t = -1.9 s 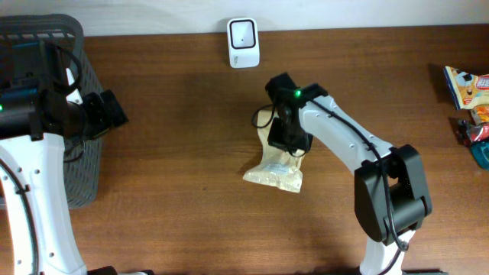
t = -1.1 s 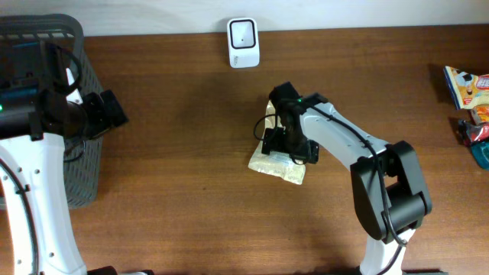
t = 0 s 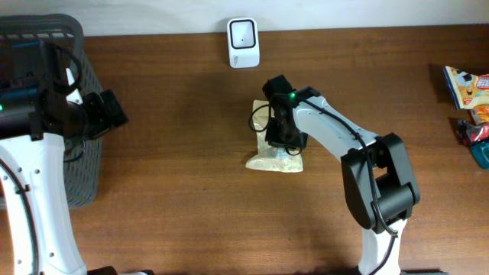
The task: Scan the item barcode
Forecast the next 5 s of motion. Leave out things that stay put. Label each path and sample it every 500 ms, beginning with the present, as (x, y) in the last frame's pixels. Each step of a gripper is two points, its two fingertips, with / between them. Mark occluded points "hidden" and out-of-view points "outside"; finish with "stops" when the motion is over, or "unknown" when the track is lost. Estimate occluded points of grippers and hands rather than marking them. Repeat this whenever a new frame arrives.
beige plastic pouch: (275, 137) (272, 127) (258, 47) (246, 21) (243, 27) (251, 59) (255, 97) (257, 105) (261, 107) (266, 110) (272, 113)
robot's right gripper: (280, 144)/(284, 145) (277, 133)/(281, 134) (261, 54)/(265, 55) (253, 21)/(256, 23) (251, 31)/(253, 33) (255, 31)/(255, 31) (289, 32)/(294, 34) (241, 116)/(268, 102) (257, 118)/(269, 112) (281, 110)/(281, 110) (280, 96)/(310, 95)

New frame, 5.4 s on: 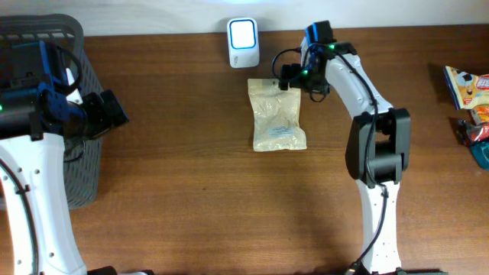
beige plastic pouch: (276, 115) (272, 115) (272, 110) (274, 106) (272, 106) (272, 106) (294, 103) (383, 92) (438, 103) (430, 123) (421, 129)
robot's right gripper: (282, 86)/(309, 89) (287, 87)/(287, 87) (351, 68)/(351, 68) (288, 104)/(318, 111) (259, 123)/(291, 127) (267, 123)/(288, 126) (296, 122)/(313, 126) (386, 91)/(400, 102) (474, 109)/(485, 126) (481, 110)/outside (396, 130)/(397, 130)

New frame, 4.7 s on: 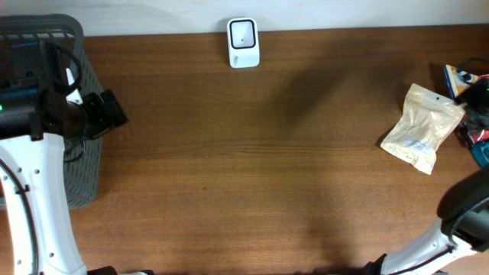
beige plastic pouch: (423, 128) (421, 130) (422, 131) (425, 133) (434, 136) (439, 137) stops
robot's right gripper: (453, 104)/(466, 116) (401, 145)/(402, 145) (434, 148)/(434, 148) (401, 139)/(401, 140) (434, 145)/(434, 145) (435, 111)/(439, 115) (361, 139)/(401, 158) (343, 204)/(383, 223) (320, 175)/(357, 180) (320, 176)/(355, 167) (332, 169)/(370, 165)

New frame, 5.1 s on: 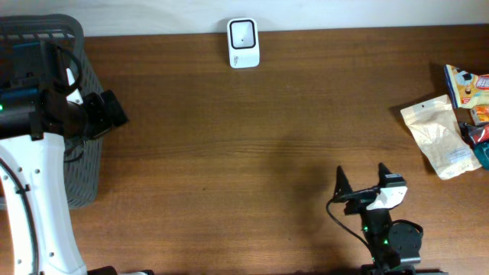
robot's left gripper: (78, 141)/(120, 117) (78, 141)/(120, 117) (78, 141)/(120, 117) (78, 141)/(120, 117) (78, 141)/(120, 118) (107, 142)/(149, 129) (112, 190)/(156, 185) (110, 174)/(155, 169) (120, 174)/(161, 170) stops
robot's right gripper: (339, 167)/(378, 165) (348, 165)/(389, 166) stops

